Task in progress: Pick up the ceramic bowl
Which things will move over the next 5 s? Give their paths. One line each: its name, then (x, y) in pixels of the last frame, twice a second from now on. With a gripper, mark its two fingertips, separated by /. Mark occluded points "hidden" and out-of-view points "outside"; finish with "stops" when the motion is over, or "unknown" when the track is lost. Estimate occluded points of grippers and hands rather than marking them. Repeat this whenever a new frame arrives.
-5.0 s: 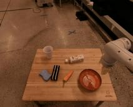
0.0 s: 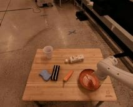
robot's right gripper: (99, 86)/(91, 76) (98, 87)/(90, 77) (100, 86)/(91, 76) (102, 86)/(93, 76) (105, 86)/(96, 76) (108, 90)/(98, 80) (107, 94)/(96, 84) (104, 95)/(94, 85) (103, 94)/(94, 86) (102, 94)/(93, 85) (101, 93)/(92, 85)

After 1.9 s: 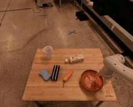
robot's right gripper: (105, 86)/(95, 76) (108, 89)/(97, 79) (107, 93)/(97, 83) (104, 95)/(94, 85) (103, 94)/(94, 86) (102, 94)/(93, 85) (101, 94)/(92, 85) (101, 93)/(92, 85) (102, 94)/(91, 84) (99, 90)/(94, 86) (97, 87)/(97, 87)

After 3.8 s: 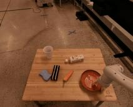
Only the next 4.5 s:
red ceramic bowl: (92, 81) (91, 80) (91, 80) (91, 80) (90, 79) (90, 79) (89, 78) (89, 78) stops
robot's right gripper: (101, 93)/(92, 85) (100, 92)/(93, 85) (98, 88)/(97, 87) (97, 88)/(96, 87) (97, 87)/(96, 86) (97, 86)/(96, 85) stops

